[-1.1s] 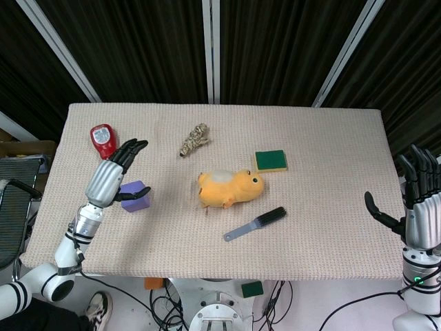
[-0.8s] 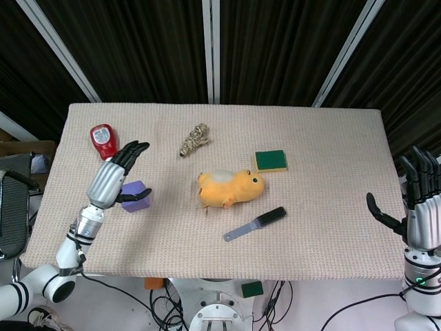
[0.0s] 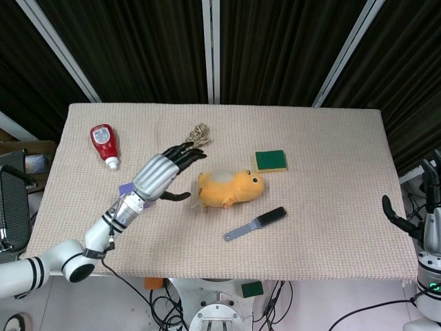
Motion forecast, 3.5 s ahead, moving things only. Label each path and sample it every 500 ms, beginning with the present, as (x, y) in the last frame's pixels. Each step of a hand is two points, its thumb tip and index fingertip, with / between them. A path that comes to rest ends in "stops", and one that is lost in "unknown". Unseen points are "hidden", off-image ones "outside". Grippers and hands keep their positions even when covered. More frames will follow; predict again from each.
left robot hand: (190, 194)/(206, 156) (245, 206)/(251, 168) (258, 210)/(260, 177) (255, 216)/(259, 184) (253, 220)/(258, 188) (252, 221)/(257, 189) (254, 211)/(258, 173) (180, 209)/(175, 166)
right robot hand: (385, 197)/(423, 161) (394, 195)/(435, 159) (393, 195)/(433, 159) (394, 196)/(433, 159) (395, 197)/(434, 160) (395, 197)/(434, 160) (395, 197)/(433, 161) (388, 211)/(413, 173)

